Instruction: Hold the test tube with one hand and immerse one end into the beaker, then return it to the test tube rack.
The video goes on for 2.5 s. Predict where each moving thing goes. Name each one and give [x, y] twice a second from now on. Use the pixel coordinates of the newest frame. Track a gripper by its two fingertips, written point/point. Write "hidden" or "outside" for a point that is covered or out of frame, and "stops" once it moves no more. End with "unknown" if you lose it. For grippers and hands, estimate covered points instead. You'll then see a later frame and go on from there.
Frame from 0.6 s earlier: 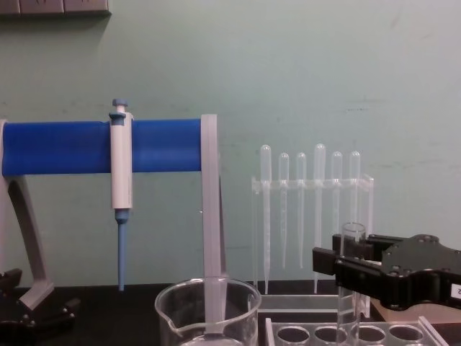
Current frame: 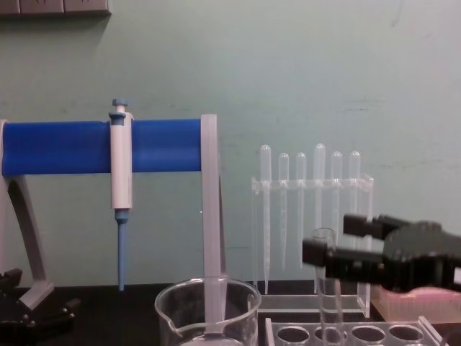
robot's right gripper: [308, 255]/[347, 226] [328, 166]/[376, 159] [394, 207]/[453, 201] [413, 242]/outside [409, 246]/outside [409, 245]/outside

